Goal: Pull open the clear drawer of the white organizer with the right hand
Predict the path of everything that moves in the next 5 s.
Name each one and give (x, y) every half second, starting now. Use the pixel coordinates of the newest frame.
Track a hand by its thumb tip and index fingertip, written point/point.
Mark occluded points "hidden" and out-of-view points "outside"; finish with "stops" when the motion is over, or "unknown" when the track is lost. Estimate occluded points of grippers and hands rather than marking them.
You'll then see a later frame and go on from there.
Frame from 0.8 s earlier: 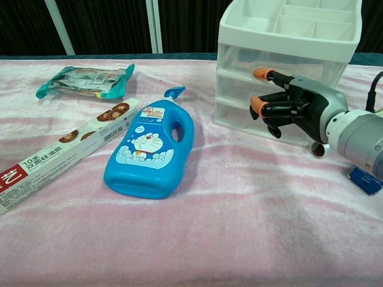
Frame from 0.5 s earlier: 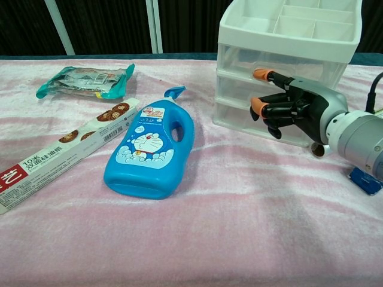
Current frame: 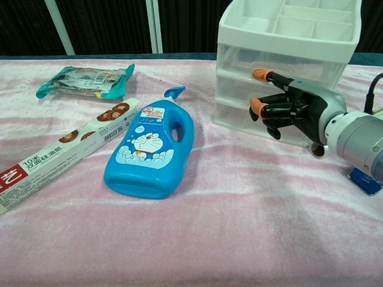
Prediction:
clear plastic drawer: (283, 54) (282, 54) (281, 55) (279, 57) (276, 61) (270, 68) (266, 73) (263, 78) (262, 84) (264, 85) (267, 86)
right robot hand: (252, 100)/(253, 74) (250, 102)/(253, 75) (246, 103)/(248, 75) (243, 105)/(245, 77) (238, 112)/(239, 82) (231, 124)/(230, 91) (225, 133)/(223, 97) (221, 144)/(217, 104) (220, 153)/(215, 112) (225, 164)/(218, 126) (264, 170)/(254, 135)

